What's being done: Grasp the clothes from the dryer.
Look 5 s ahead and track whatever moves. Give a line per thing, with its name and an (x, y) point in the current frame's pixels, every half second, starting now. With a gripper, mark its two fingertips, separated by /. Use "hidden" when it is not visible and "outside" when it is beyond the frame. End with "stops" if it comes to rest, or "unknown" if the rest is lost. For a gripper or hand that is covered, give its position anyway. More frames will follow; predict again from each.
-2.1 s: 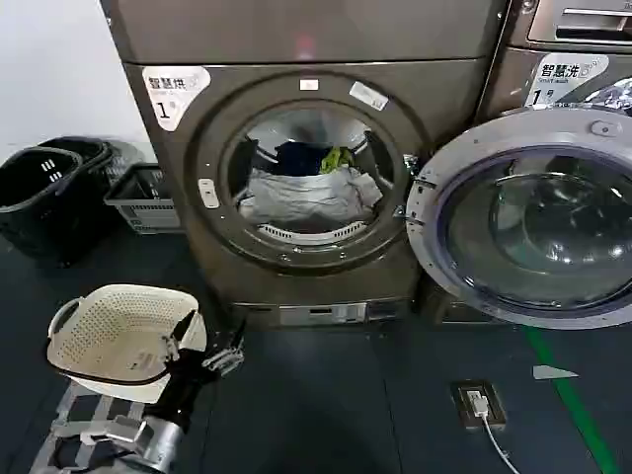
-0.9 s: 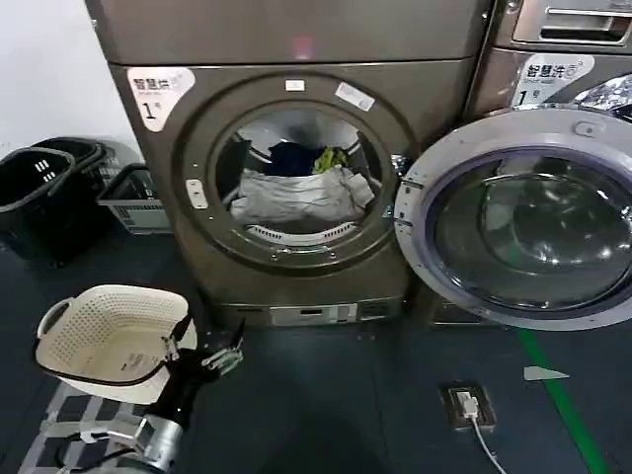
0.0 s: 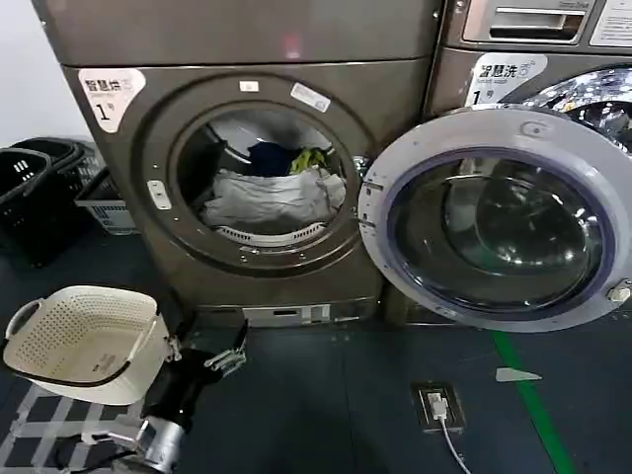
gray garment: (275, 199) (259, 200) (260, 199) (258, 200) (256, 206) (254, 213) (253, 221) (253, 228) (251, 236) (248, 245) (247, 260)
robot's left gripper: (220, 318)/(257, 327) (218, 318)/(255, 327) (217, 316)/(254, 325) (216, 311)/(253, 319) (214, 309)/(252, 317) (214, 308)/(251, 315) (215, 307)/(252, 314) stops

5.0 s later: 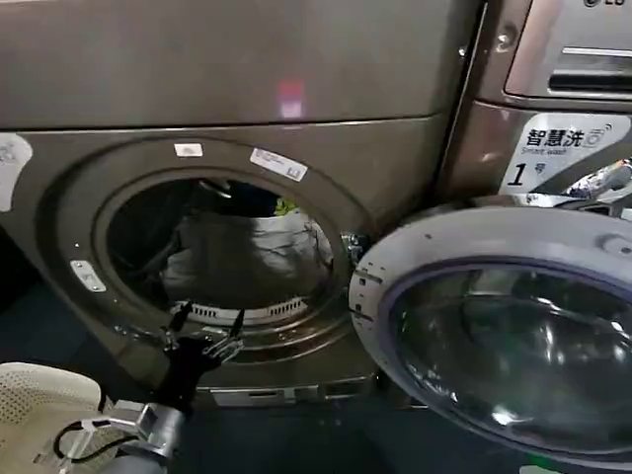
gray garment: (247, 260) (244, 273) (240, 289) (239, 298) stops
robot's left gripper: (219, 309)/(256, 316) (222, 308)/(258, 316) (219, 301)/(257, 312) (222, 268)/(253, 290) (255, 266)/(270, 296) (267, 269)/(271, 301) (274, 283)/(275, 314) (275, 290)/(276, 319) (279, 284)/(280, 313) (280, 294)/(281, 321) (278, 301)/(280, 328)

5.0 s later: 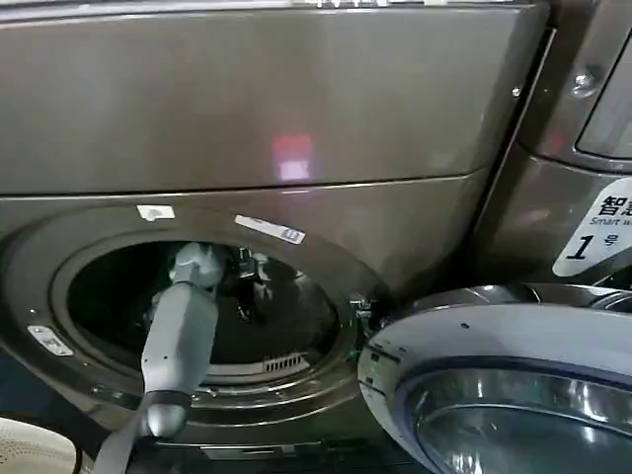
gray garment: (239, 301) (239, 301) (240, 301) (241, 301) (243, 301) (247, 301) (253, 299) (258, 296) (256, 300) (249, 307) (245, 312)
robot's left gripper: (278, 301)/(280, 328) (277, 308)/(279, 326) (279, 314)/(280, 319) (280, 313)/(281, 318) (281, 312)/(282, 317) (290, 300)/(291, 302) (291, 258)/(291, 258) (278, 231)/(278, 231) (256, 249)/(256, 249) (239, 277)/(239, 277) (237, 281)/(237, 281)

